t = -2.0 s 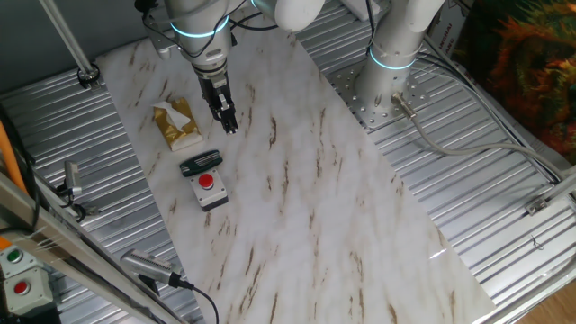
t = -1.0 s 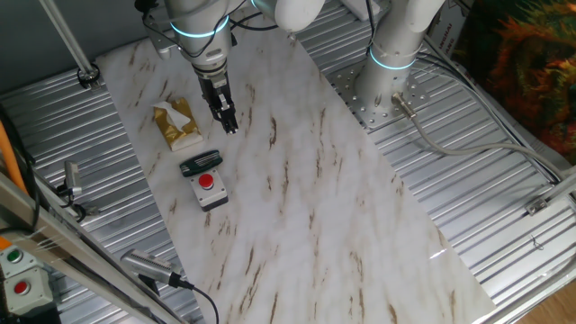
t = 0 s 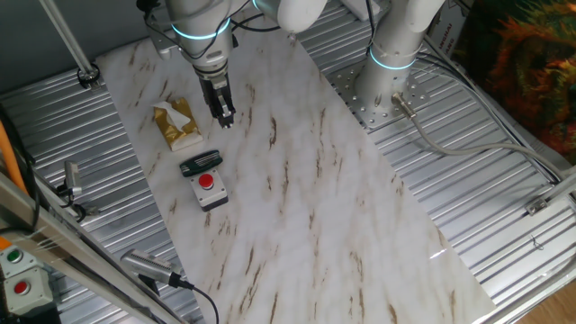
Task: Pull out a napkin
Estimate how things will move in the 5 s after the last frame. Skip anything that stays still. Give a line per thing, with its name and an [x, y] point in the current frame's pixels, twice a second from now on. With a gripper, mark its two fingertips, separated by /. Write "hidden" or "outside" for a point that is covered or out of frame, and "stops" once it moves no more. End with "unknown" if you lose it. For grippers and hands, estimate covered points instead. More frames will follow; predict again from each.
gripper: [227, 128]/[219, 113] [223, 121]/[222, 121] [223, 122]/[222, 119] [226, 127]/[219, 114] [223, 124]/[212, 108] [208, 116]/[196, 101] [200, 114]/[188, 100] [195, 112]/[183, 99] [192, 115]/[180, 102] stops

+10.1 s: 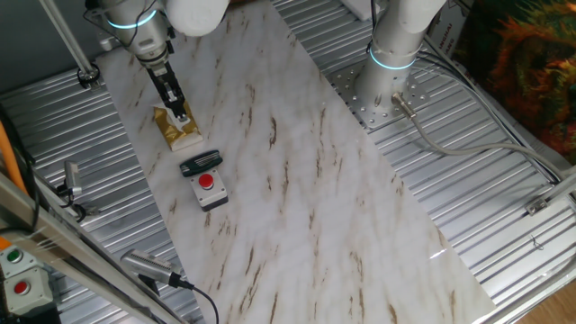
gripper: [183, 119]/[177, 104] [182, 119]/[176, 105] [181, 120]/[175, 105] [180, 122]/[174, 107] [179, 120]/[175, 109] [179, 119]/[175, 111] [178, 117]/[176, 112] [177, 115]/[177, 114] [177, 114]/[177, 114] [178, 110]/[178, 110] [181, 104]/[181, 104]

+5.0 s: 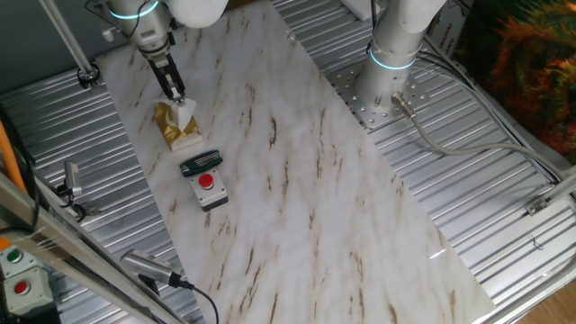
white paper napkin: [182, 112] [182, 109] [184, 107] [187, 104] [192, 101] [198, 100] [201, 98] [206, 97] stops
gold tissue pack: [178, 124] [178, 124] [179, 124] [181, 123] [186, 122] [197, 122] [198, 123] stops
gripper: [181, 104]/[181, 104] [184, 98]/[184, 98] [187, 94]/[187, 94] [191, 90]/[191, 90] [195, 87]/[195, 87] [200, 82]/[200, 82] [202, 80]/[202, 80] [209, 77]/[209, 77] stops

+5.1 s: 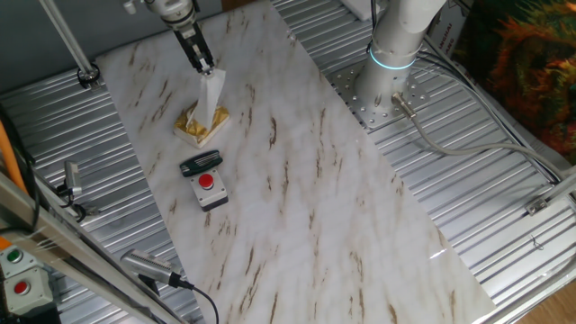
white paper napkin: [210, 95] [210, 95] [210, 95] [211, 95] [211, 95] [209, 94] [208, 91] [210, 92] [213, 100] [216, 108] [218, 110]
gripper: [209, 76]/[209, 76] [209, 76]/[209, 76] [209, 76]/[209, 76] [209, 76]/[209, 76] [209, 76]/[209, 76] [206, 72]/[206, 72] [206, 72]/[206, 72] [207, 81]/[207, 81] [212, 90]/[212, 90] [214, 93]/[214, 93] [217, 95]/[217, 95]

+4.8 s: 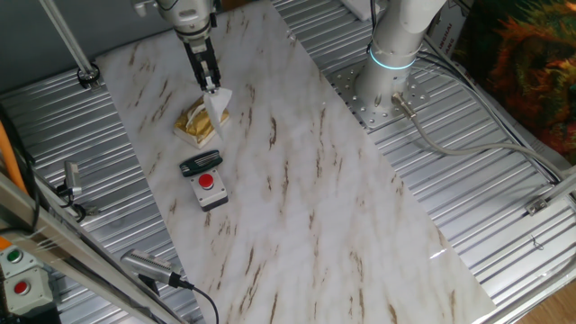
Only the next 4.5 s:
white paper napkin: [216, 109] [221, 111] [238, 108] [243, 107] [248, 105] [252, 104] [252, 104] [251, 117] [249, 129] [248, 141]
gripper: [214, 93]/[214, 93] [223, 94]/[223, 94] [237, 92]/[237, 92] [248, 88]/[248, 88] [252, 86]/[252, 86] [251, 87]/[251, 87] [250, 89]/[250, 89] [250, 88]/[250, 88] [251, 89]/[250, 87] [252, 94]/[249, 82]

